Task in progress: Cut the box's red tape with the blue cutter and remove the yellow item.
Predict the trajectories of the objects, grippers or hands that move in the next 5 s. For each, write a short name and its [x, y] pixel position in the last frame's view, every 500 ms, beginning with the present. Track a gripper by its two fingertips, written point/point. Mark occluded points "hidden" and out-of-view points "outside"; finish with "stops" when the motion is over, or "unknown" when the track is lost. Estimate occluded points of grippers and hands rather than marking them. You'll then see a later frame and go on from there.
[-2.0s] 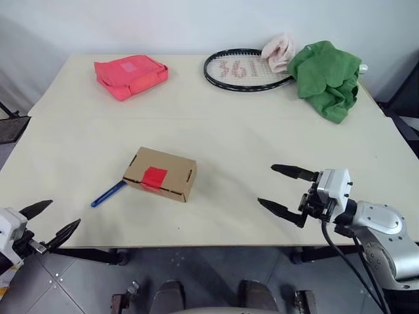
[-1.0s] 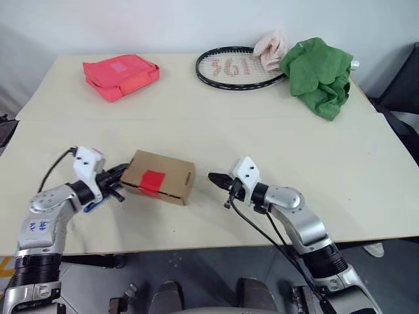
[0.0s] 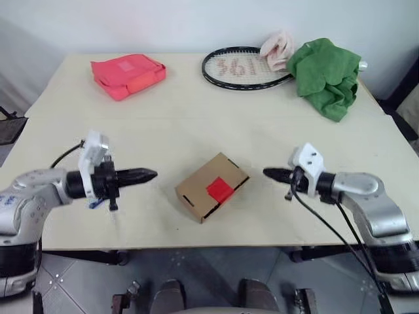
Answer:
cardboard box with red tape: [212, 187] [211, 185] [223, 184] [234, 183] [243, 182] stops
blue cutter: [111, 192] [111, 192] [112, 191] [112, 191] [113, 190] [113, 190] [113, 190] [113, 190] [113, 190] [116, 189] [121, 190]
left gripper: [157, 173]/[157, 175] [190, 174]/[190, 177] [198, 181]/[198, 183] [206, 187]/[206, 189] [215, 193]/[215, 195] [139, 195]/[147, 204] [64, 197]/[80, 214] [92, 183]/[105, 205] [100, 187]/[111, 203] [110, 193]/[112, 197] [115, 193]/[117, 197]
right gripper: [263, 170]/[263, 173] [232, 190]/[232, 193] [238, 178]/[238, 181] [245, 166]/[245, 168] [247, 154]/[247, 156] [252, 165]/[249, 186] [257, 176]/[251, 215] [264, 175]/[256, 220] [266, 171]/[255, 214] stops

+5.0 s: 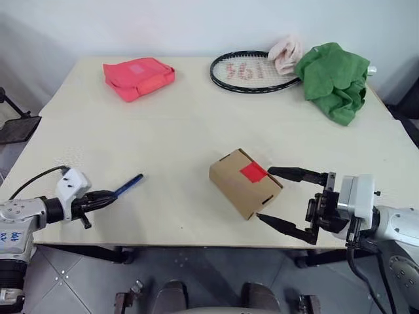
blue cutter: [121, 190] [191, 218] [211, 226] [220, 229] [222, 228] [222, 228] [229, 224] [249, 214] [261, 212] [263, 213] [266, 213]
left gripper: [115, 193]/[117, 197] [184, 216]/[183, 222] [205, 223]/[205, 229] [214, 226]/[214, 232] [215, 226]/[215, 232] [215, 226]/[215, 232] [217, 219]/[215, 226] [239, 208]/[237, 215] [254, 207]/[251, 214] [257, 208]/[254, 214] [259, 208]/[256, 215]
right gripper: [268, 171]/[255, 214] [270, 198]/[263, 240] [259, 225]/[258, 242] [246, 233]/[246, 236] [240, 227]/[241, 231] [226, 225]/[226, 229] [247, 222]/[246, 232] [266, 197]/[259, 211] [265, 197]/[253, 212] [266, 201]/[254, 213] [266, 205]/[255, 215]

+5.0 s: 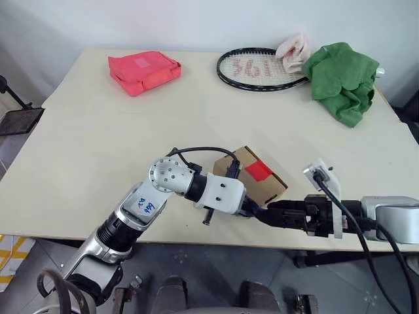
blue cutter: [266, 213] [266, 211] [266, 210] [266, 211] [266, 209] [283, 190] [300, 170] [282, 153] [284, 156] [282, 160] [282, 160]
left gripper: [259, 208]/[256, 215] [258, 206]/[256, 213] [258, 205]/[255, 211] [258, 201]/[255, 213] [253, 183]/[249, 213] [244, 174]/[241, 193] [235, 165]/[233, 172] [245, 164]/[245, 167] [244, 169]/[243, 172] stops
right gripper: [266, 205]/[255, 215] [262, 206]/[255, 212] [260, 206]/[257, 210] [261, 207]/[259, 211] [268, 206]/[265, 211] [285, 186]/[281, 192] [302, 167]/[297, 173] [282, 149]/[278, 154] [281, 152]/[278, 157] [278, 156]/[275, 162] [279, 156]/[275, 161]

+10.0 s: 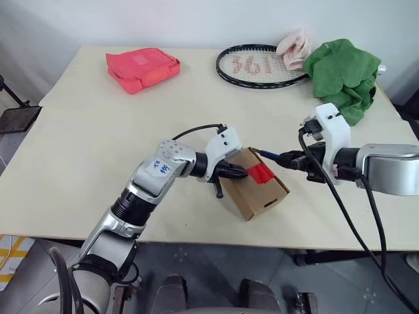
cardboard box with red tape: [253, 184] [253, 184] [253, 184] [255, 185] [256, 187] [253, 189] [251, 191] [245, 193] [244, 195] [242, 197] [232, 200]
blue cutter: [282, 159] [282, 161] [287, 169] [291, 175] [304, 178] [325, 175] [346, 171] [344, 187] [342, 191] [340, 195] [340, 196]
left gripper: [248, 172]/[247, 175] [248, 172]/[247, 175] [249, 172]/[249, 175] [252, 174]/[251, 177] [252, 172]/[251, 174] [246, 164]/[246, 167] [241, 157]/[241, 160] [221, 168]/[221, 170] [213, 182]/[213, 184] [205, 197]/[205, 199] [211, 205]/[211, 207]
right gripper: [279, 155]/[276, 160] [280, 158]/[276, 163] [285, 166]/[282, 171] [290, 172]/[286, 177] [303, 175]/[300, 181] [325, 172]/[322, 177] [347, 169]/[343, 174] [329, 184]/[326, 188] [301, 187]/[299, 190] [273, 189]/[272, 192] [256, 207]/[256, 210]

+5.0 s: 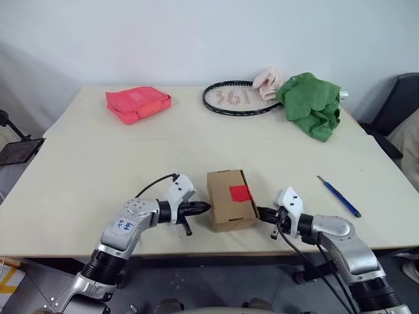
cardboard box with red tape: [232, 200] [230, 201] [232, 197] [234, 197] [236, 197] [241, 197] [240, 196] [238, 196] [243, 195] [248, 194] [270, 184]
blue cutter: [340, 196] [340, 196] [344, 190] [346, 189] [348, 189] [349, 189] [347, 188] [345, 186] [348, 187] [351, 187] [355, 192]
left gripper: [211, 205]/[211, 207] [204, 213]/[204, 215] [202, 177]/[202, 179] [220, 182]/[220, 184] [226, 184]/[226, 187] [230, 186]/[230, 188] [229, 185]/[229, 188] [228, 185]/[228, 188] [231, 185]/[231, 187] [234, 184]/[234, 187] [244, 183]/[244, 184]
right gripper: [256, 207]/[256, 210] [254, 215]/[253, 219] [275, 181]/[263, 188] [269, 183]/[253, 190] [272, 185]/[255, 192] [282, 190]/[263, 198] [270, 187]/[259, 193] [258, 185]/[255, 187] [257, 190]/[255, 192] [261, 193]/[259, 195] [285, 180]/[283, 183]

